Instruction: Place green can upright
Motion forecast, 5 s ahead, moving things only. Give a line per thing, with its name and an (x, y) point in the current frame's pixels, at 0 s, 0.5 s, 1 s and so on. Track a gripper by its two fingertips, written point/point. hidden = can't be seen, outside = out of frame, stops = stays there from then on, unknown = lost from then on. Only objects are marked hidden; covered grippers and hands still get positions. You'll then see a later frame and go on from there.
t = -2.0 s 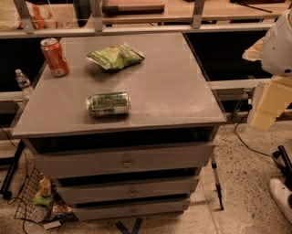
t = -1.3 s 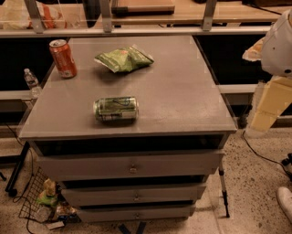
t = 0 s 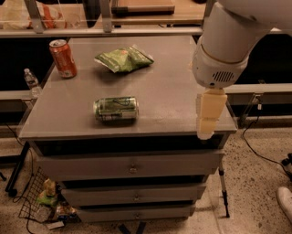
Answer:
green can: (116, 109) (116, 109) (116, 109) (116, 109) (116, 109) (116, 108) (115, 106) (115, 103) (115, 100) (114, 87) (106, 77)
robot gripper: (204, 137)/(191, 66) (183, 127)/(172, 59) (155, 120)/(149, 55) (136, 122)/(132, 61) (128, 124)/(124, 67) (124, 123)/(121, 76) (123, 117)/(121, 93) (122, 115)/(121, 93) (122, 112)/(122, 90) (122, 100)/(121, 78) (115, 90)/(114, 68)

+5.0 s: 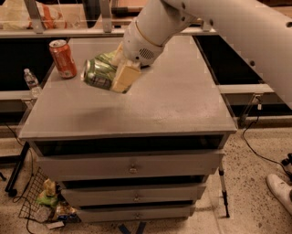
green can: (106, 77) (94, 73) (91, 76) (87, 80) (84, 80) (81, 83) (79, 86) (79, 89) (79, 90) (80, 90) (83, 90)
robot gripper: (115, 90)/(114, 68) (102, 88)/(102, 64) (99, 91)/(99, 66) (93, 95)/(94, 71) (87, 96)/(90, 75) (83, 99)/(88, 78) (79, 101)/(85, 81) (77, 103)/(83, 84) (77, 104)/(83, 85) (77, 105)/(84, 85) (80, 111)/(93, 79)

